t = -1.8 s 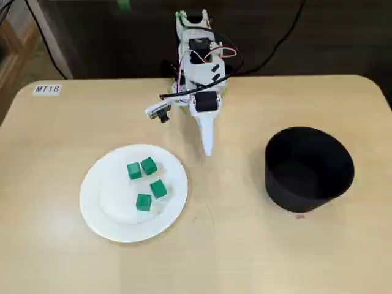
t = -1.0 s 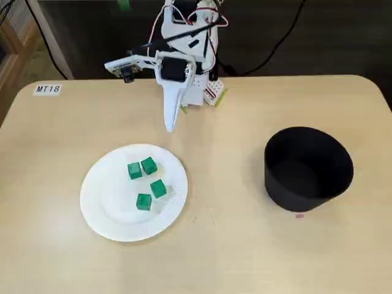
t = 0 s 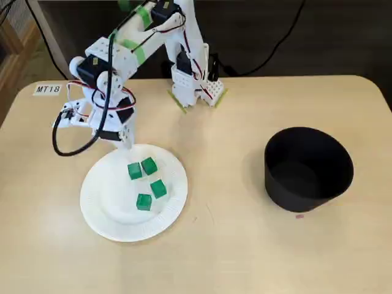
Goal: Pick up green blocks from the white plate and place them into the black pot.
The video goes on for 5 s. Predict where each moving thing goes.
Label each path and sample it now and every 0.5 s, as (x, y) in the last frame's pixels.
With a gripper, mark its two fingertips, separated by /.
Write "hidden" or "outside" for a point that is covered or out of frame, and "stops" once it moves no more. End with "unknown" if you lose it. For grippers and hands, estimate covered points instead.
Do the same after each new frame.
green block: (144, 202) (144, 202) (144, 202) (157, 196) (224, 164) (291, 133) (302, 146) (307, 158) (312, 170) (315, 178) (315, 178)
gripper: (133, 144)/(130, 152) (148, 167)/(141, 195) (150, 186)/(141, 216) (150, 195)/(145, 208) (139, 200)/(135, 208) (290, 141)/(296, 142) (308, 148)/(316, 149) (299, 150)/(327, 156) (177, 144)/(177, 145) (158, 155)/(158, 155) (170, 167)/(158, 183)

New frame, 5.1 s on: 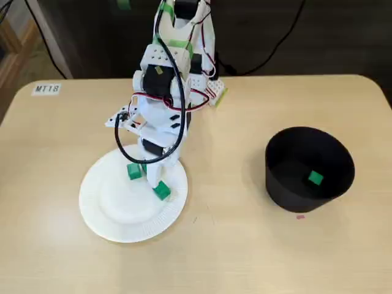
green block: (162, 190) (162, 190) (165, 198) (169, 207) (172, 216) (210, 204) (248, 193) (287, 181) stops
gripper: (173, 167)/(156, 187) (175, 170)/(153, 192) (169, 184)/(148, 202) (163, 192)/(156, 198) (173, 217)/(169, 224) (308, 153)/(317, 153) (315, 148)/(329, 149) (275, 150)/(284, 153) (167, 146)/(167, 146) (139, 141)/(139, 141) (133, 137)/(133, 138)

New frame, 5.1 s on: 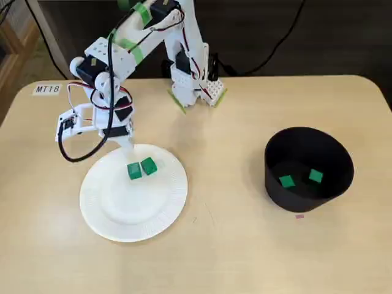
green block: (287, 181) (287, 181) (287, 181) (287, 181) (287, 181) (287, 181) (287, 181) (281, 177) stops
green block: (135, 171) (135, 171) (135, 171) (132, 171) (148, 173) (248, 161) (295, 155) (309, 184) (314, 191) stops
gripper: (133, 138)/(133, 146) (135, 144)/(137, 175) (135, 154)/(137, 183) (137, 162)/(137, 170) (127, 182)/(125, 190) (281, 152)/(287, 151) (307, 154)/(314, 154) (305, 147)/(326, 146) (208, 151)/(208, 151) (157, 137)/(157, 137) (165, 133)/(142, 146)

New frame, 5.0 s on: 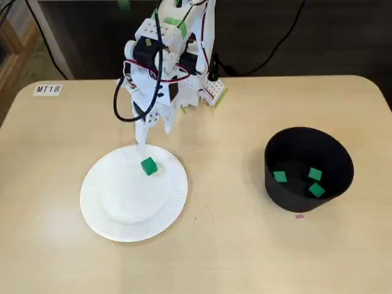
green block: (149, 166) (149, 166) (149, 166) (144, 173) (173, 173) (317, 128) (316, 143) (308, 160) (304, 167) stops
gripper: (165, 133)/(142, 146) (156, 148)/(133, 169) (157, 154)/(137, 173) (150, 164)/(143, 170) (155, 178)/(149, 182) (324, 129)/(332, 126) (315, 139)/(338, 131) (294, 142)/(297, 141) (206, 111)/(206, 111) (203, 138)/(203, 138) (201, 145)/(201, 145)

